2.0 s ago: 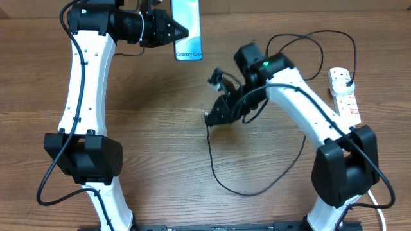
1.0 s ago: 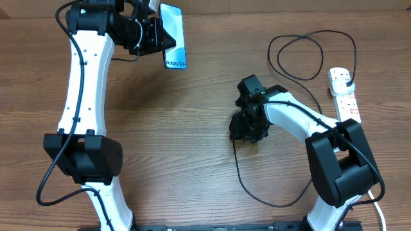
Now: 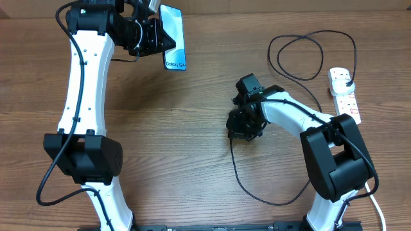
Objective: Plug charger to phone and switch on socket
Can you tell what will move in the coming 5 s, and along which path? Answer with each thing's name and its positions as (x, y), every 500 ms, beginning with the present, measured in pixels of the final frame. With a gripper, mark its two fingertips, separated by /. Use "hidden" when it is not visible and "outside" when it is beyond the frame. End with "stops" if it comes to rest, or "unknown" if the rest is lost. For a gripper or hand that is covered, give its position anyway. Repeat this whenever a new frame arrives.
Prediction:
Galaxy smartphone: (173, 37) (184, 35) (196, 31) (203, 34) (212, 40) stops
black charging cable: (298, 110) (295, 109) (290, 102) (289, 100) (286, 98) (285, 97) stops
robot's left gripper: (173, 45)/(174, 45) (186, 42)/(186, 42) (194, 37)/(195, 37) (199, 39)/(199, 39) (212, 48)/(212, 48) stops
robot's right gripper: (232, 136)/(232, 136) (219, 128)/(219, 128) (219, 112)/(219, 112) (219, 106)/(219, 106) (213, 101)/(213, 101) (212, 96)/(212, 96) stops

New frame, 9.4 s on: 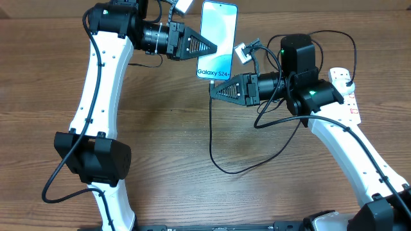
Galaxy smartphone: (217, 40) (217, 40) (217, 40) (217, 40) (217, 39) (216, 39) (215, 38) (215, 37) (214, 35) (213, 33) (212, 32)
robot's left gripper: (216, 48)/(216, 48) (216, 48)/(216, 48) (216, 48)/(216, 48) (216, 48)/(216, 48) (216, 48)/(216, 47) (215, 47)/(215, 47) (215, 46)/(215, 46) (215, 46)/(215, 46) (213, 45)/(213, 44) (212, 43)/(212, 43) (211, 39)/(211, 39)
robot's right gripper: (212, 94)/(212, 94) (213, 93)/(213, 93) (213, 93)/(213, 93) (213, 93)/(213, 93) (213, 92)/(213, 92) (212, 92)/(212, 92) (212, 90)/(212, 90) (212, 89)/(212, 89) (212, 88)/(212, 88) (208, 87)/(208, 87) (208, 83)/(208, 83)

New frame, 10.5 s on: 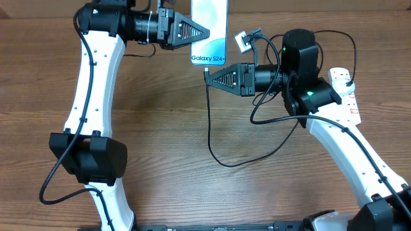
Galaxy smartphone: (209, 27) (209, 27) (209, 26) (208, 26) (207, 26) (203, 25) (195, 24) (191, 23) (199, 23) (209, 24) (211, 25)
robot's left gripper: (207, 33)/(207, 32) (207, 33)/(207, 33) (207, 33)/(207, 33) (207, 33)/(207, 32) (206, 32)/(206, 32) (206, 32)/(206, 32) (201, 31)/(201, 31) (190, 29)/(190, 29) (194, 29)/(194, 29) (209, 30)/(209, 30) (209, 30)/(209, 29)
robot's right gripper: (208, 81)/(208, 81) (208, 80)/(208, 80) (208, 78)/(208, 78) (208, 78)/(208, 78) (208, 76)/(208, 76) (203, 76)/(203, 76) (205, 79)/(205, 79) (212, 84)/(212, 84) (220, 84)/(220, 84) (218, 86)/(218, 86) (217, 80)/(217, 80)

